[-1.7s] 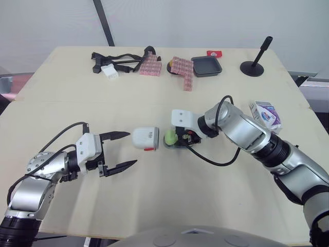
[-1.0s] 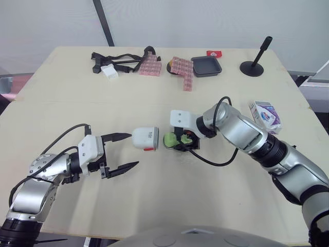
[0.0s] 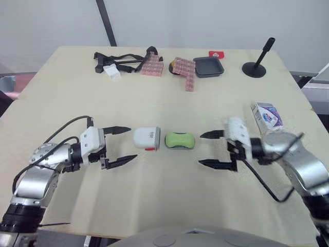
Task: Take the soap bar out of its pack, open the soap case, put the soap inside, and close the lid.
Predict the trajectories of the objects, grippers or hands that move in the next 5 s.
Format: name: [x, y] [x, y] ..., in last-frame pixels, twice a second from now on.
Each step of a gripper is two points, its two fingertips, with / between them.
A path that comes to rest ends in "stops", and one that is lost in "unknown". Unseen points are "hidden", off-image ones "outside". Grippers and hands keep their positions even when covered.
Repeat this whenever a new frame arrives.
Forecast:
white soap case with red latch: [145, 138] [145, 138] [145, 138] [145, 138] [145, 138] [145, 138] [146, 138] [147, 137] [148, 136] [146, 142] [146, 150]
left gripper: [131, 129]/[137, 155] [133, 126]/[135, 152] [134, 124]/[133, 148] [137, 123]/[133, 147] [140, 127]/[136, 150] [143, 127]/[140, 150] [145, 127]/[142, 149] [146, 127]/[144, 148] [147, 127]/[145, 147] [145, 131]/[143, 153] [146, 138]/[143, 162]
right gripper: [200, 136]/[198, 161] [207, 141]/[204, 167] [214, 146]/[210, 172] [218, 149]/[214, 175] [219, 149]/[214, 175] [219, 148]/[214, 174] [220, 148]/[215, 174] [220, 148]/[215, 174] [220, 149]/[215, 175] [209, 137]/[205, 163] [192, 125]/[189, 150]

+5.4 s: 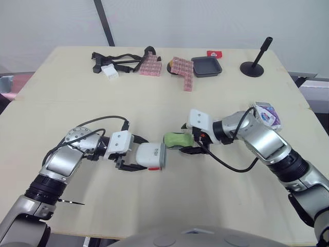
green soap bar: [179, 139] [179, 139] [180, 139] [193, 144] [199, 149] [192, 148] [187, 145] [186, 144] stops
gray soap tray: [179, 142] [179, 141] [180, 140] [192, 146] [198, 151] [191, 150] [186, 147] stops
white soap case with red latch: [151, 156] [151, 156] [152, 156] [155, 154] [159, 152] [163, 149] [167, 147] stops
left gripper: [150, 144]/[148, 168] [151, 144]/[148, 168] [151, 144]/[149, 168] [154, 142]/[152, 166] [158, 140]/[156, 164] [162, 138]/[161, 161] [166, 136]/[165, 159] stops
right gripper: [181, 128]/[179, 150] [179, 130]/[178, 149] [178, 132]/[176, 148] [190, 137]/[190, 154] [195, 141]/[196, 160] [190, 139]/[191, 158] [186, 136]/[188, 155] [185, 134]/[186, 156] [188, 132]/[189, 160] [195, 135]/[196, 156] [202, 140]/[201, 148]

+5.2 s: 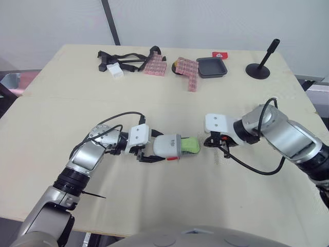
green soap bar: [184, 145] [179, 145] [175, 144] [172, 143] [171, 143] [175, 144] [181, 146] [184, 144] stops
gray soap tray: [184, 147] [180, 146] [176, 146] [173, 145] [172, 145] [176, 145] [182, 147] [185, 146] stops
white soap case with red latch: [168, 147] [168, 146] [168, 146] [169, 145] [168, 144] [172, 145] [178, 146] [181, 146] stops
left gripper: [166, 136]/[166, 158] [167, 135]/[166, 158] [167, 135]/[167, 158] [168, 134]/[167, 157] [167, 133]/[166, 155] [171, 134]/[169, 156] [176, 134]/[175, 158] [179, 133]/[178, 157] stops
right gripper: [204, 143]/[204, 145] [198, 143]/[198, 145] [193, 143]/[192, 145] [191, 143]/[191, 145] [202, 142]/[202, 144] [208, 154]/[204, 162] [200, 152]/[198, 152] [192, 151]/[190, 148] [192, 150]/[189, 147] [194, 151]/[193, 148] [193, 151]/[191, 150]

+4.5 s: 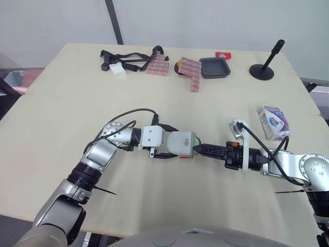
green soap bar: [184, 144] [185, 143] [188, 143] [188, 143] [188, 140] [188, 140] [189, 140] [201, 135] [213, 130] [210, 132] [206, 134]
gray soap tray: [185, 145] [186, 145] [189, 144] [189, 144] [189, 142] [189, 142] [190, 141] [202, 135] [213, 129] [209, 131] [206, 133]
white soap case with red latch: [181, 145] [182, 144] [185, 144] [185, 144] [184, 142] [184, 142] [185, 142] [198, 137] [210, 133] [207, 134] [204, 136]
left gripper: [179, 132]/[178, 155] [180, 131]/[179, 155] [184, 131]/[182, 155] [184, 131]/[182, 155] [183, 130]/[182, 153] [183, 129]/[182, 153] [185, 126]/[185, 153] [188, 125]/[189, 151] [190, 124]/[193, 149] [194, 124]/[197, 149] [198, 124]/[201, 149]
right gripper: [194, 151]/[193, 148] [193, 151]/[191, 150] [188, 150]/[184, 147] [187, 150]/[184, 148] [188, 149]/[184, 147] [188, 149]/[184, 147] [189, 148]/[186, 147] [200, 140]/[198, 142] [211, 132]/[209, 136] [208, 133]/[206, 138] [205, 135]/[204, 140]

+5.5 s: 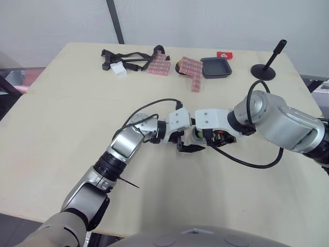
green soap bar: [203, 135] [204, 136] [204, 136] [202, 135] [196, 136] [191, 142] [186, 148] [183, 151] [185, 150] [186, 149] [189, 148]
gray soap tray: [203, 134] [203, 135] [203, 135] [201, 134] [196, 135] [190, 140] [185, 146] [182, 149] [184, 148] [185, 147] [188, 146]
white soap case with red latch: [201, 137] [201, 137] [202, 137] [200, 137] [195, 138] [190, 144] [185, 150] [182, 153] [184, 152] [186, 150] [188, 149]
left gripper: [203, 123]/[205, 148] [204, 125]/[206, 147] [203, 128]/[205, 145] [200, 128]/[202, 144] [194, 129]/[197, 146] [188, 135]/[191, 152] [183, 140]/[186, 158] [180, 143]/[183, 162] [181, 142]/[184, 160] [184, 141]/[186, 158] [186, 139]/[189, 157]
right gripper: [203, 137]/[201, 142] [203, 137]/[201, 142] [203, 137]/[201, 142] [202, 135]/[200, 147] [202, 134]/[200, 155] [206, 138]/[202, 160] [210, 143]/[203, 166] [219, 142]/[209, 163] [234, 134]/[220, 150] [243, 130]/[233, 136] [241, 128]/[235, 127]

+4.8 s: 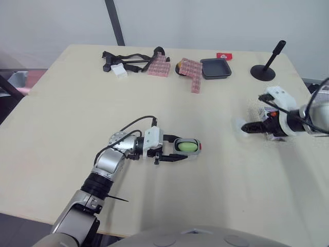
gray soap tray: [187, 146] [189, 146] [190, 146] [191, 145] [191, 144] [192, 143] [192, 143] [192, 143] [192, 142] [192, 142] hidden
white soap case with red latch: [187, 149] [190, 149] [191, 149] [191, 148] [192, 147] [192, 146] stops
white soap case lid: [242, 128] [245, 130] [245, 130] [247, 130] [246, 130] [241, 126] [233, 122] [214, 120] [207, 130] [198, 137] [193, 138]
left gripper: [185, 139]/[188, 157] [188, 139]/[190, 157] [189, 139]/[191, 157] [190, 139]/[192, 156] [190, 138]/[192, 155] [190, 138]/[193, 155] [190, 137]/[193, 154] stops
right gripper: [246, 129]/[241, 129] [234, 127]/[226, 125] [234, 126]/[226, 123] [241, 125]/[233, 121] [239, 129]/[231, 128] [238, 127]/[232, 128] [234, 123]/[229, 128] [219, 115]/[215, 129] [211, 122]/[212, 140] [202, 129]/[203, 145] [197, 130]/[198, 146]

